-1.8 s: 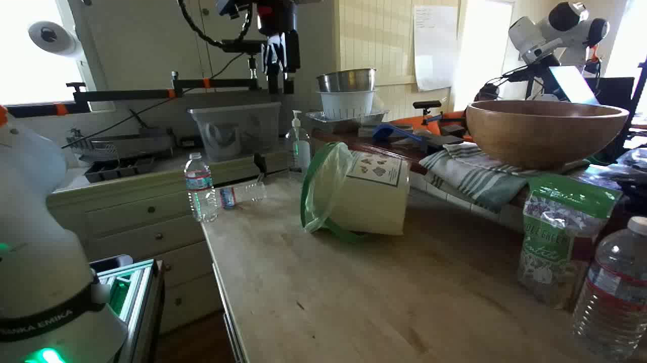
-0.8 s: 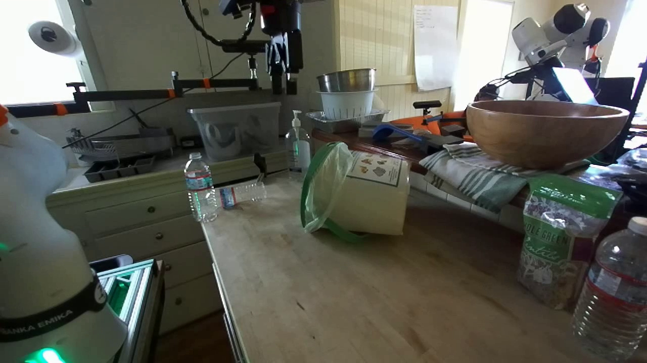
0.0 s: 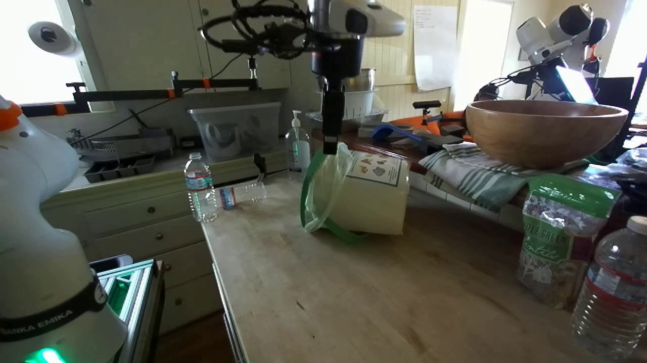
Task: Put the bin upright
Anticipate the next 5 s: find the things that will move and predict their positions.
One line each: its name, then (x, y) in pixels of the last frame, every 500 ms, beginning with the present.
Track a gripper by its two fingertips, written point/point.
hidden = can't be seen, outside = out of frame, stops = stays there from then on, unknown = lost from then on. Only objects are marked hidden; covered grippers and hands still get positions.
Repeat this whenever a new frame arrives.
gripper: (330, 155)/(331, 133) (336, 173)/(340, 148) (336, 172)/(340, 148) (336, 173)/(340, 148) (328, 192)/(336, 165) (317, 212)/(331, 181) (315, 219)/(331, 188) (315, 220)/(331, 189) (314, 240)/(331, 207) (322, 256)/(338, 222) (328, 258)/(342, 224)

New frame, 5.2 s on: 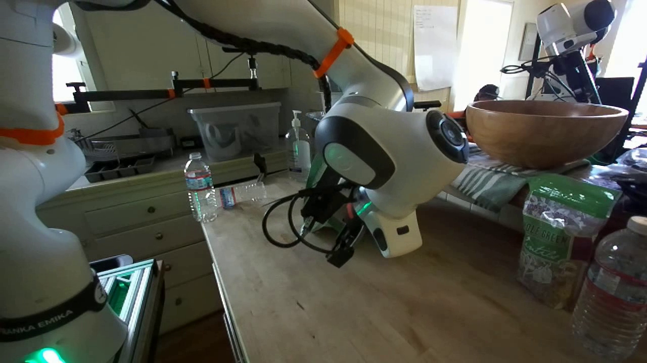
white bin with green rim and liner: (355, 191) (356, 191) (358, 191) (353, 189) (338, 184) (321, 174) (312, 160) (304, 156) (302, 166) (303, 176) (309, 182)
gripper: (329, 258)/(344, 224) (334, 249)/(343, 229) (339, 235)/(341, 231) (328, 232)/(330, 229) (313, 228)/(314, 225) (297, 212)/(298, 209) (286, 192)/(288, 189) (277, 181)/(279, 178) (272, 190)/(275, 188) (269, 186)/(271, 185) (277, 185)/(279, 184)

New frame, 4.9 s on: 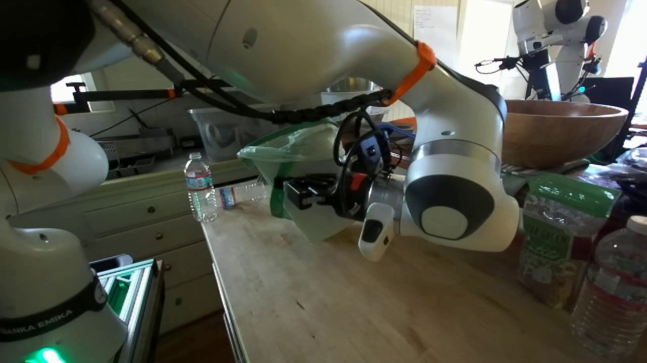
white bin with green rim and liner: (307, 180) (322, 189) (324, 192) stops
gripper: (275, 185)/(277, 184) (286, 184)/(289, 184) (278, 197)/(296, 196) (278, 210)/(306, 213) (287, 211)/(316, 216) (316, 228)/(343, 222) (338, 223)/(364, 209) (341, 207)/(370, 189) (326, 186)/(356, 167) (317, 168)/(345, 152) (310, 156)/(333, 143)

